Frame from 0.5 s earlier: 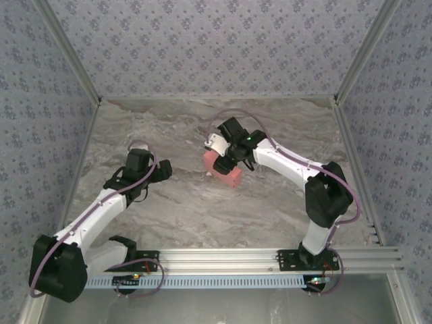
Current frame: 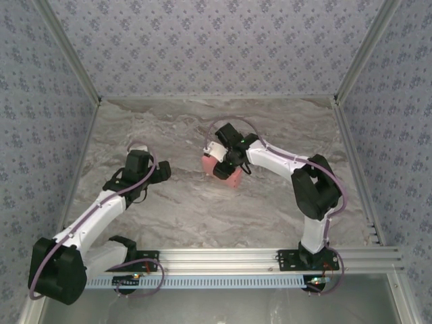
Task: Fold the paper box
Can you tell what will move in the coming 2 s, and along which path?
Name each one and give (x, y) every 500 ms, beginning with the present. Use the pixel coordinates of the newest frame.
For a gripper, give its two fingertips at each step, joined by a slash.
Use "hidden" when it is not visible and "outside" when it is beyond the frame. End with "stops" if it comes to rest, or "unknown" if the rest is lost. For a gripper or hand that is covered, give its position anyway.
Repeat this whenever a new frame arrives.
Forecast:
pink paper box: (221, 171) (219, 180) stops
robot's left gripper: (142, 172)/(164, 166) (136, 172)/(159, 165) (127, 166)/(152, 163) (128, 168)/(152, 171) (127, 159)/(149, 159)
robot's right gripper: (218, 173)/(224, 164) (219, 184)/(219, 167) (222, 198)/(226, 170) (281, 164)/(305, 160) (284, 162)/(307, 161)

